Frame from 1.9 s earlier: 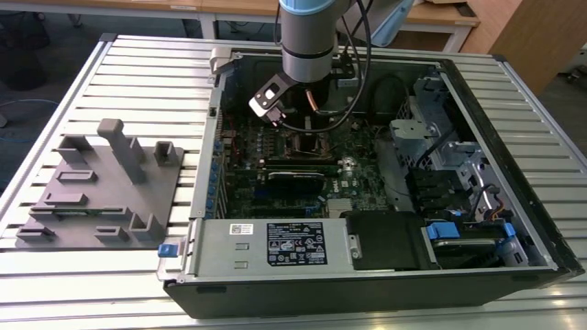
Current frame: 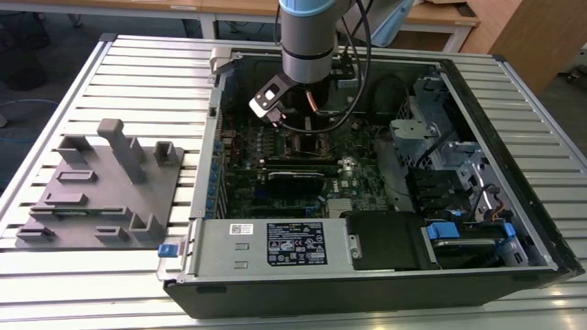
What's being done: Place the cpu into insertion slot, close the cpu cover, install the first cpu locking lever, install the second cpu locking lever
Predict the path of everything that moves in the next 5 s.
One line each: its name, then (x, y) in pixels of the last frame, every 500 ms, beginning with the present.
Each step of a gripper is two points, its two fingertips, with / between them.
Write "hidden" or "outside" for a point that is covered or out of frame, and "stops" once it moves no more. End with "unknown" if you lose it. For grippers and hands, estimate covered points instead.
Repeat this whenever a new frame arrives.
gripper: (306, 159)/(305, 140) (306, 159)/(305, 140) (306, 158)/(305, 139) (306, 156)/(305, 137) (307, 154)/(305, 136) (307, 154)/(305, 136) (307, 152)/(305, 139) (306, 148)/(306, 143) stops

